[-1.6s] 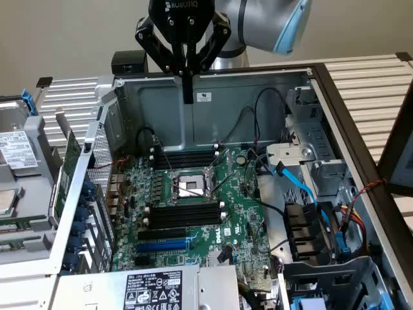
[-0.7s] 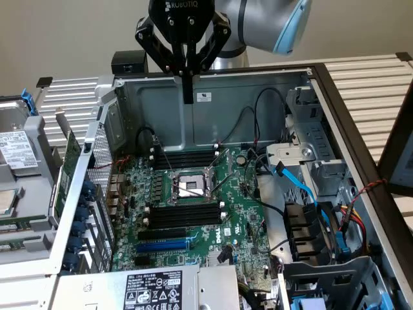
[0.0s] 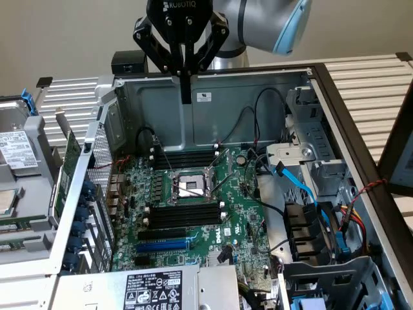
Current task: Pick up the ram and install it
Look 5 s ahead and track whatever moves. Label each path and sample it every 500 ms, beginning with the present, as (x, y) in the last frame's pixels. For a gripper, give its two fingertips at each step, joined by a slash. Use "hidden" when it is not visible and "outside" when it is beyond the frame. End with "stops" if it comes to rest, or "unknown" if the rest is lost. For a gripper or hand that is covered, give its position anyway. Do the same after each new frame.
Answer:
black Robotiq gripper: (184, 104)/(189, 104) (171, 105)/(176, 105) (157, 107)/(162, 107) (142, 108)/(147, 108) (127, 110)/(131, 110) (112, 112)/(117, 112) (99, 114)/(103, 114) (83, 116)/(87, 116) (66, 118)/(72, 118) (51, 121)/(56, 120) (36, 124)/(41, 124)

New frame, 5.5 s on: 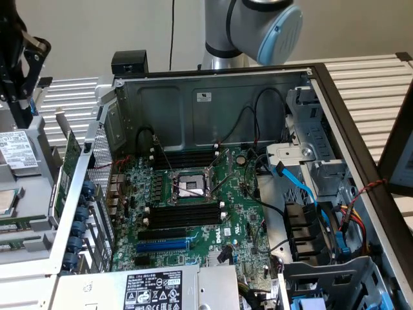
black Robotiq gripper: (21, 128)/(26, 127) (10, 131)/(15, 130) outside outside outside outside outside outside outside outside outside

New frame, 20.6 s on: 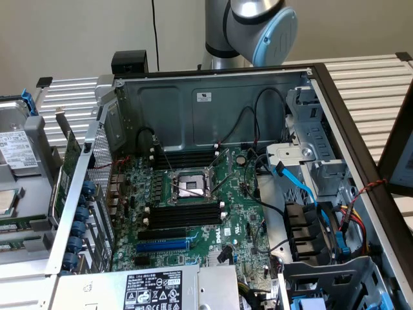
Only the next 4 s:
black Robotiq gripper: outside outside outside outside outside (2, 206)/(4, 202) (4, 212)/(6, 208) (5, 217)/(7, 213) (6, 220)/(8, 216)

